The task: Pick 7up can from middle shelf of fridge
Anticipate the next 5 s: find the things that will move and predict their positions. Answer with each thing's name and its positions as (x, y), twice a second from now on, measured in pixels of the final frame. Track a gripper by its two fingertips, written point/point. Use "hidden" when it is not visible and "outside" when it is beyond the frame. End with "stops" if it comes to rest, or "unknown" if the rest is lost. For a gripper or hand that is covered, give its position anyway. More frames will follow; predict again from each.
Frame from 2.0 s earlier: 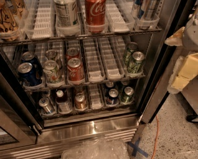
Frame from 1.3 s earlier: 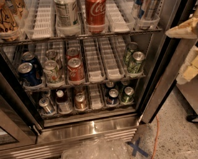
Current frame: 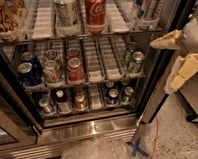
robot gripper with yellow fingers: (151, 44)/(168, 92) (141, 54)/(159, 101) (130, 63)/(150, 109) (120, 70)/(142, 116) (112, 72)/(134, 118) (95, 71)/(119, 121) (96, 76)/(118, 125) (88, 88)/(103, 138) (83, 93)/(94, 143) (79, 94)/(88, 145) (75, 96)/(82, 147)

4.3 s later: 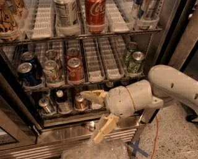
robot gripper with yellow fingers: (81, 93)/(90, 144) (76, 95)/(84, 146) (77, 97)/(82, 149) (77, 105)/(79, 156) (77, 107)/(78, 158) (71, 109)/(68, 158) (64, 109)/(56, 158) (63, 107)/(54, 157) (61, 103)/(48, 154) (63, 101)/(47, 151) (65, 94)/(43, 142)

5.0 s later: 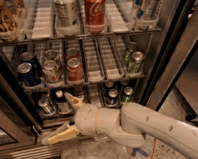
robot gripper with yellow fingers: (65, 94)/(43, 142) (63, 89)/(39, 135) (61, 87)/(35, 131) (64, 84)/(35, 124) (67, 81)/(35, 116) (70, 78)/(35, 109) (71, 76)/(36, 105) (69, 75)/(35, 103) (67, 74)/(34, 101) (66, 75)/(35, 99) (66, 75)/(38, 97)

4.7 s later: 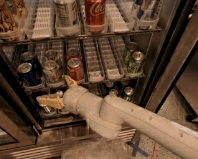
red Coca-Cola can: (75, 70) (75, 70) (75, 70) (76, 69) (78, 66) (78, 66) (77, 66) (77, 66) (76, 66) stops
robot gripper with yellow fingers: (65, 76)/(37, 99) (67, 75)/(38, 96) (68, 75)/(40, 95) (68, 74)/(42, 91) (67, 68)/(41, 79) (68, 68)/(41, 80) (67, 67)/(41, 79) (66, 66)/(41, 77) (63, 66)/(37, 76) (62, 66)/(41, 74) (62, 66)/(42, 73)

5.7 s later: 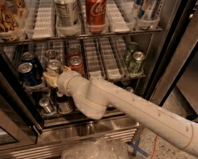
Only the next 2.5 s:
white and green 7up can: (55, 71) (55, 71) (53, 69) (53, 70) (55, 76) (55, 76)
silver and green soda can: (53, 60) (53, 60) (53, 61) (53, 63) (53, 70) (53, 70)
robot gripper with yellow fingers: (63, 66)/(44, 73) (63, 66)/(43, 74) (61, 63)/(41, 71) (62, 65)/(41, 73) (64, 70)/(43, 79) (64, 70)/(43, 79)

